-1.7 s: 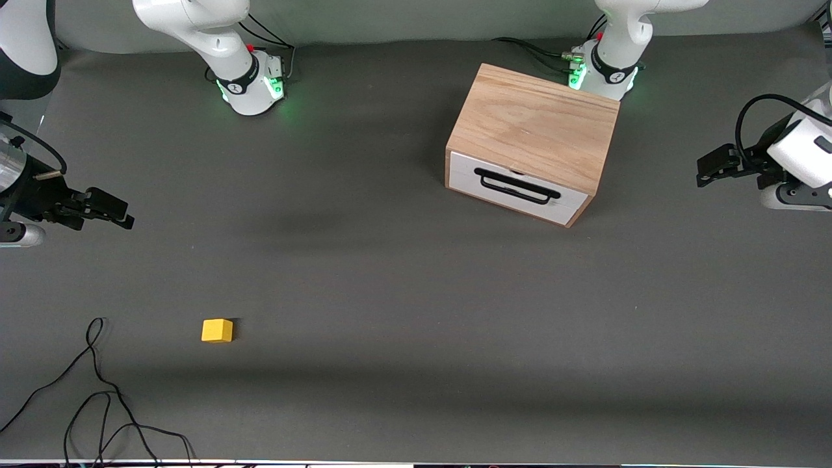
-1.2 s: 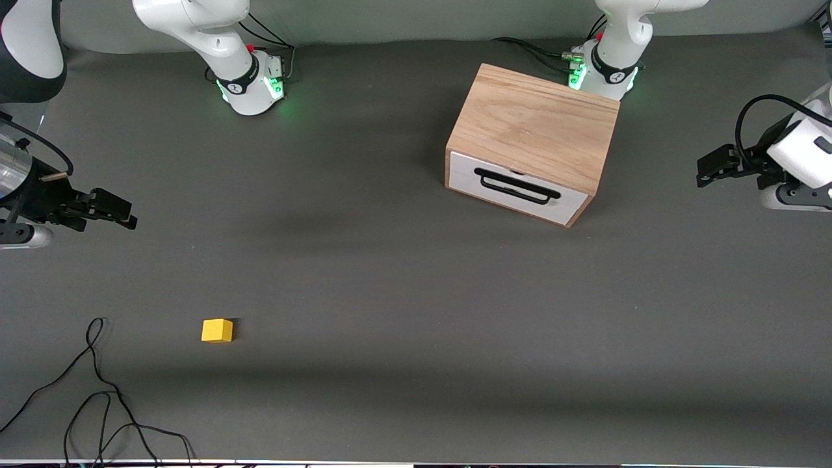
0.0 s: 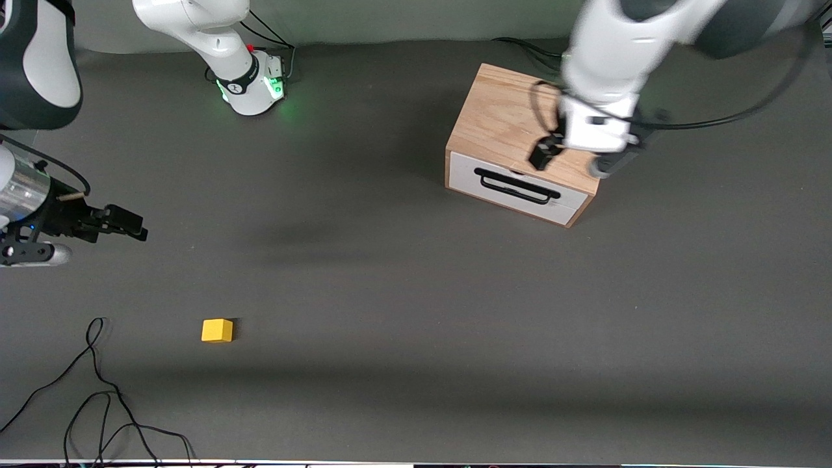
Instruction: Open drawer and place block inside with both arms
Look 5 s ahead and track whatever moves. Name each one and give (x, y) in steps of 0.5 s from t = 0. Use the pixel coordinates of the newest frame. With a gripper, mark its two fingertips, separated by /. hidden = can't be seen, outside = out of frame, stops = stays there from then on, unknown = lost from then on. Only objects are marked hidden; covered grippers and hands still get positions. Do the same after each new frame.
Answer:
yellow block: (217, 330) (217, 330) (217, 330) (217, 330) (217, 330) (217, 330) (217, 330) (217, 330) (217, 331) (199, 328) (169, 316)
white-fronted wooden drawer with black handle: (524, 173) (524, 173) (524, 173) (524, 173) (524, 173) (524, 173) (524, 174) (524, 174) (521, 179) (517, 187) (514, 192)
robot's left gripper: (543, 167)/(581, 136) (505, 183)/(526, 144) (519, 210)/(535, 170) (506, 216)/(520, 179) (501, 218)/(515, 183) (498, 221)/(512, 187) (498, 222)/(512, 188) (496, 227)/(510, 193) (494, 236)/(508, 202) (487, 246)/(502, 212) (483, 255)/(498, 222)
robot's right gripper: (98, 238)/(144, 237) (98, 257)/(143, 256) (109, 271)/(154, 268) (130, 298)/(171, 296) (160, 329)/(198, 326) (179, 336)/(216, 333) (192, 337)/(227, 334) (200, 334)/(233, 331) (208, 334)/(228, 333) (199, 335)/(220, 334) (161, 321)/(185, 318)

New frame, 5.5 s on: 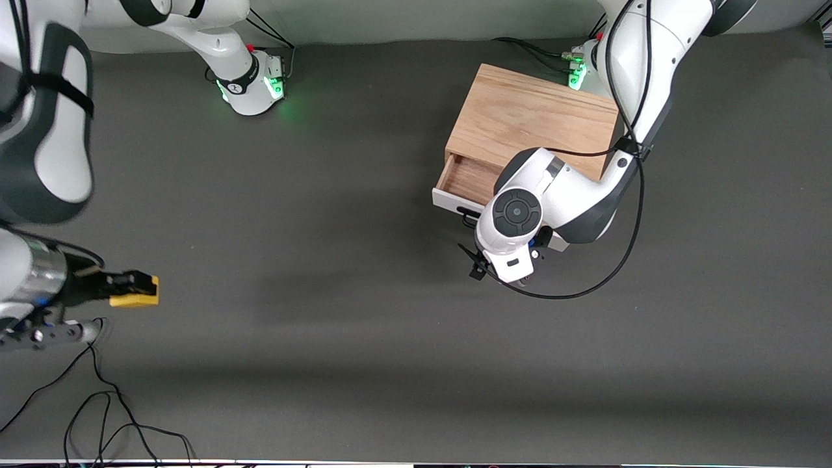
yellow block: (135, 291) (112, 240) (122, 196) (246, 174) hidden hidden hidden hidden hidden (476, 203) (476, 203)
robot's left gripper: (478, 267)/(493, 233) (473, 281)/(488, 247) (469, 302)/(483, 265) (560, 299)/(574, 256) (684, 238)/(719, 206) (714, 201)/(766, 192) (717, 194)/(773, 193) (717, 196)/(774, 196) (709, 195)/(766, 197) (711, 194)/(769, 195) (715, 188)/(773, 188)
robot's right gripper: (125, 293)/(152, 289) (88, 239)/(118, 235) (115, 199)/(142, 198) (229, 172)/(256, 176) (380, 166)/(408, 169) (455, 166)/(481, 169) (465, 190)/(487, 195) (464, 192)/(486, 198) (470, 193)/(490, 199) (462, 192)/(498, 202) (428, 191)/(470, 201)

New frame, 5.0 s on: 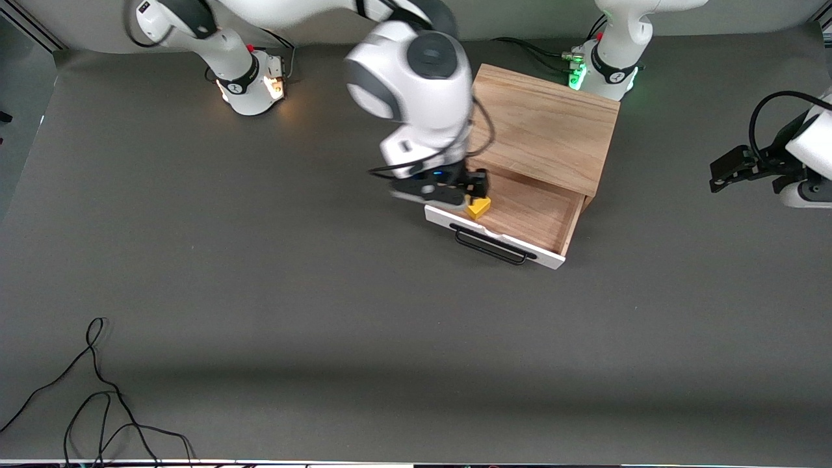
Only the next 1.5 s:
robot's right gripper: (427, 191)/(470, 201) (272, 218)/(319, 229) (94, 240)/(140, 246) (87, 243)/(131, 247)

